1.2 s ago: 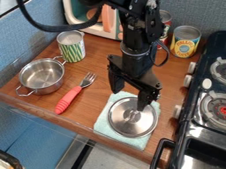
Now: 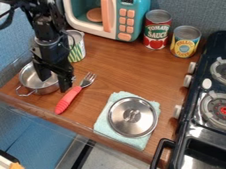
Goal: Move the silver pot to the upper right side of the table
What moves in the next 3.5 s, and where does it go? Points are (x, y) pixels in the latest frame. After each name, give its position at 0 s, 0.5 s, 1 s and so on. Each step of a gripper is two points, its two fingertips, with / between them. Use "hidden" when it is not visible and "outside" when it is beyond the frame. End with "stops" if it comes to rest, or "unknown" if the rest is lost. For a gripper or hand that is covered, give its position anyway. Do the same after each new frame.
silver pot: (42, 76) (42, 76) (43, 75) (52, 63) (113, 40) (125, 50) (137, 61) (147, 69)
black robot gripper: (43, 80)/(64, 92) (48, 84)/(60, 92) (53, 84)/(59, 90) (67, 72)/(71, 76) (126, 52)/(130, 55) (135, 57)/(143, 62) (143, 61)/(157, 68) (150, 65)/(167, 73)

